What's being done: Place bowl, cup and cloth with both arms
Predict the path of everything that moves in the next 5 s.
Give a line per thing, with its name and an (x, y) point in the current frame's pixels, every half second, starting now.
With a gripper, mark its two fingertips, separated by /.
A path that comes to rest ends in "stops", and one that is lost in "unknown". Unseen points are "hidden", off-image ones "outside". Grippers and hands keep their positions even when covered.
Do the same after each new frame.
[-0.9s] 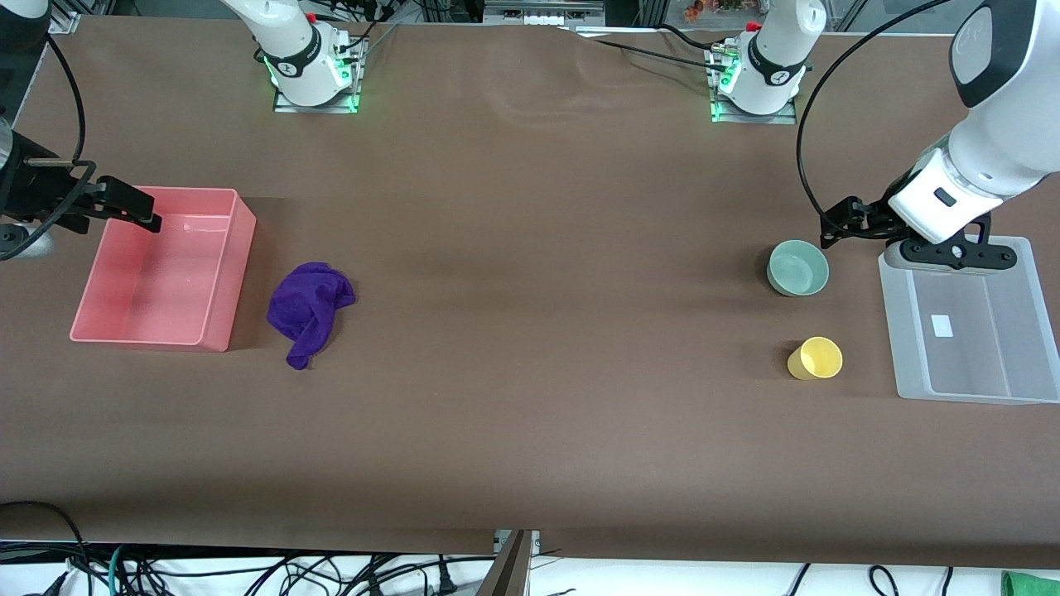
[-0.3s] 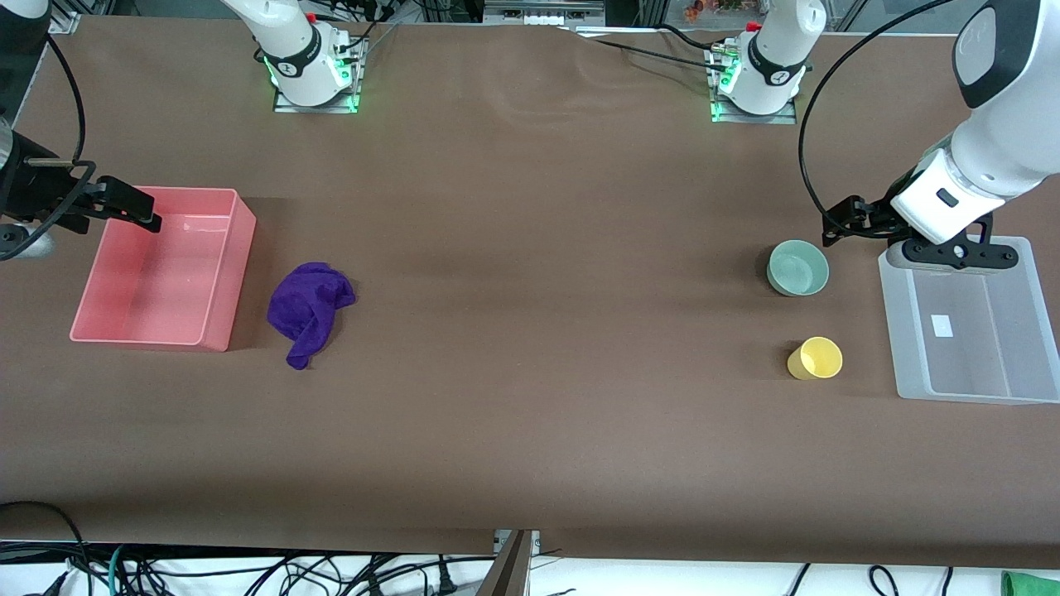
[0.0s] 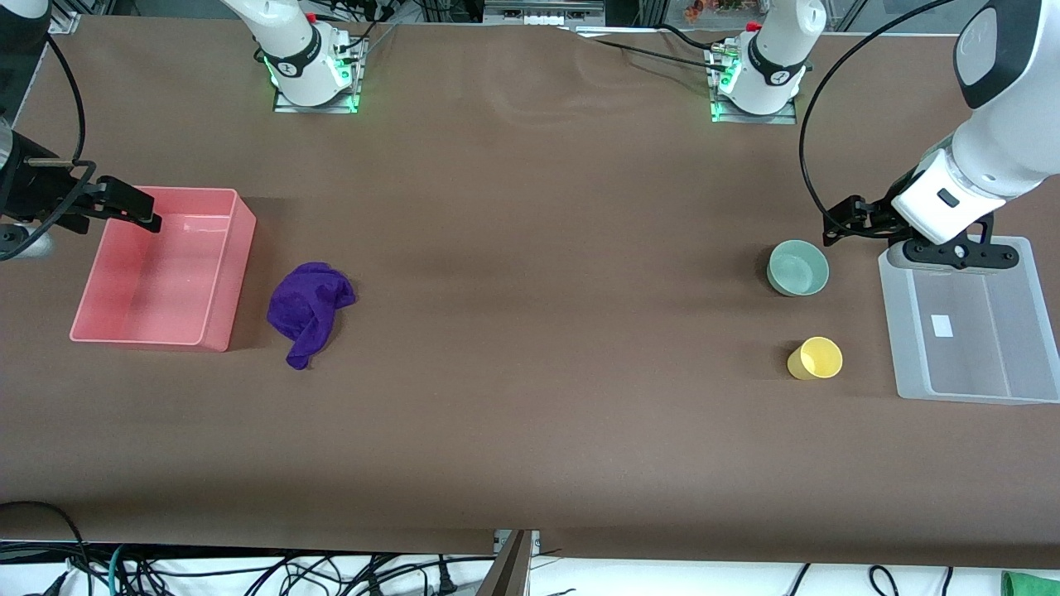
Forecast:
purple cloth: (310, 308) (310, 308) (310, 308) (310, 308) (310, 308) (311, 308) (317, 307) (267, 294) (191, 270) (146, 256) (165, 263)
green bowl: (798, 268) (798, 268) (798, 268) (798, 268) (798, 268) (794, 271) (863, 266) (950, 280) (954, 297) (944, 308) hidden
robot's left gripper: (826, 240)/(886, 245) (840, 241)/(895, 248) (849, 239)/(892, 269) (817, 273)/(846, 308) (794, 279)/(814, 306) (803, 294)/(804, 296) (866, 291)/(867, 293) (984, 304)/(985, 306) (957, 326)/(963, 335) (972, 315)/(1004, 354) (846, 342)/(890, 369)
robot's right gripper: (89, 227)/(155, 226) (89, 227)/(155, 226) (102, 233)/(167, 231) (216, 288)/(267, 284) (261, 295)/(305, 293) (289, 295)/(330, 292) (309, 298)/(324, 296) (268, 294)/(270, 294) (134, 265)/(136, 264) (132, 246)/(134, 246) (142, 246)/(159, 245)

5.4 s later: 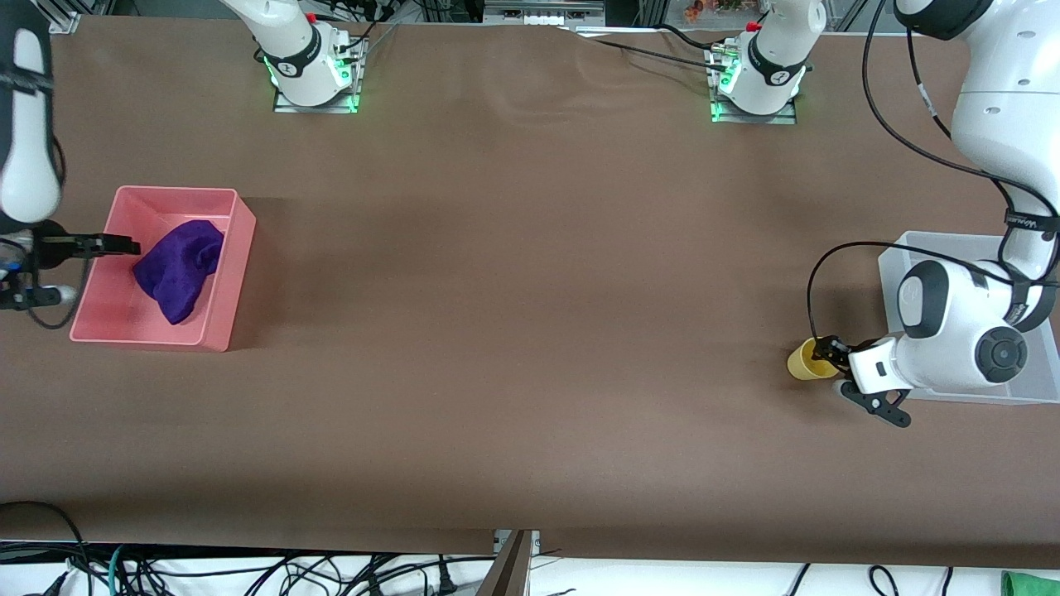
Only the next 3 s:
yellow cup: (815, 358) (818, 356) (891, 302) (927, 299) (945, 300) stops
robot's left gripper: (814, 355)/(845, 373) (826, 367)/(829, 368) (902, 314)/(903, 315) (982, 295)/(984, 296) (953, 288)/(978, 316) (860, 285)/(910, 314) (783, 281)/(842, 296)
robot's right gripper: (95, 252)/(137, 249) (101, 247)/(161, 233) (62, 236)/(133, 222) (47, 232)/(121, 218) stops

